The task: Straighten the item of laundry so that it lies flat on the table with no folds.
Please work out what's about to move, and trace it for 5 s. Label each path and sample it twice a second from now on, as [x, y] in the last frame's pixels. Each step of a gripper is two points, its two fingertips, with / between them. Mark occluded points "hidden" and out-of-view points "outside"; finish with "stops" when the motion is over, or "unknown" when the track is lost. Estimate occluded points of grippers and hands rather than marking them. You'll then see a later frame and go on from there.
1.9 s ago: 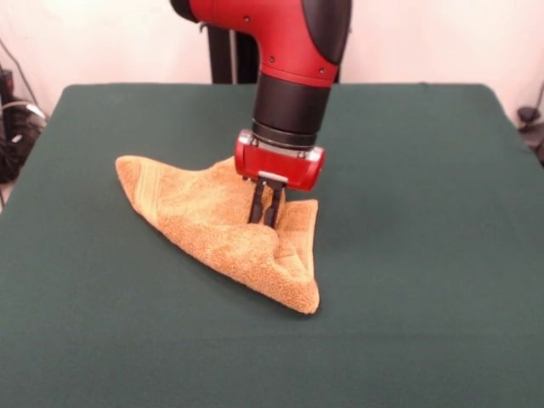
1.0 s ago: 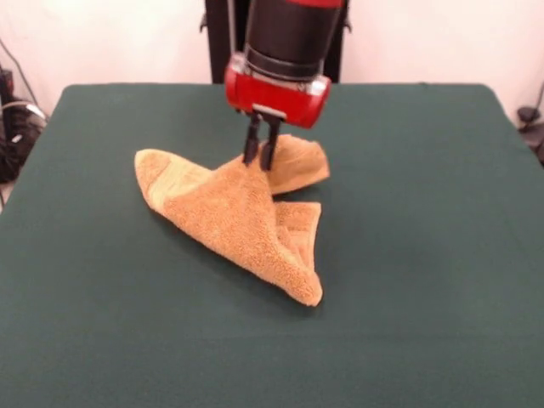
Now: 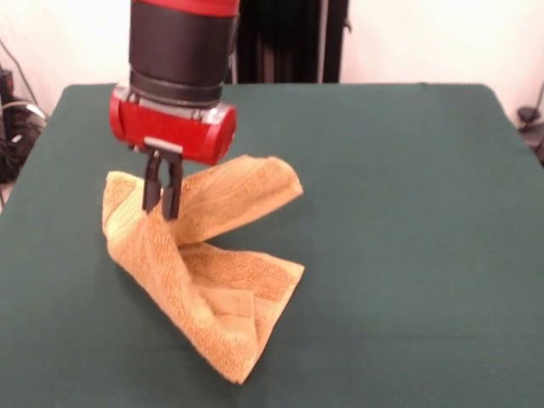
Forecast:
orange towel: [199, 253] [192, 270] [205, 256] [231, 236] [260, 225] [273, 219] [280, 204] [284, 204] [241, 295] [226, 323] [226, 323]
gripper: [162, 218]/[162, 218] [177, 240]/[177, 240] [193, 212]/[193, 212] [219, 177]/[219, 177] [259, 129]/[259, 129] [266, 109]/[266, 109] [280, 89]/[280, 89] [283, 81]/[283, 81] [254, 123]/[232, 117] [267, 131]/[216, 119] [269, 131]/[218, 119]

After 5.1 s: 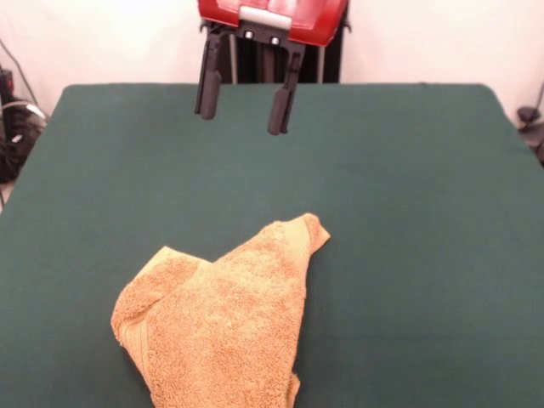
gripper: [270, 131]/[219, 119] [291, 136]/[241, 125] [297, 170]/[249, 160] [295, 214]/[251, 206] [295, 240]/[255, 233] [300, 243]/[265, 237] [314, 242]/[281, 237] [316, 248]/[284, 242] [316, 254]/[284, 248] [306, 255]/[296, 253] [302, 254]/[300, 254]

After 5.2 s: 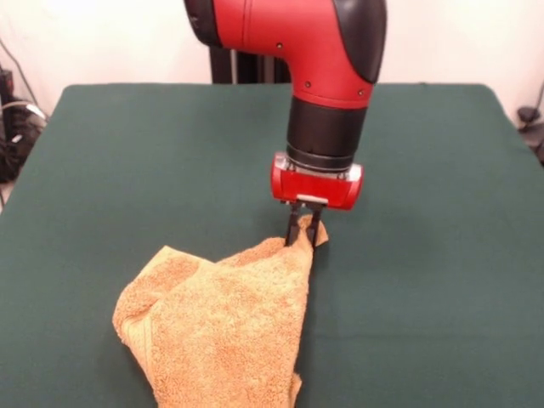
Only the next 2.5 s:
orange towel: [229, 324] [275, 303] [301, 278] [305, 271] [319, 266] [350, 268]
gripper: [306, 243]/[303, 243] [370, 187]/[368, 187] [391, 173]/[388, 172] [385, 170]/[383, 169] [412, 153]/[410, 152] [430, 146]/[428, 145]

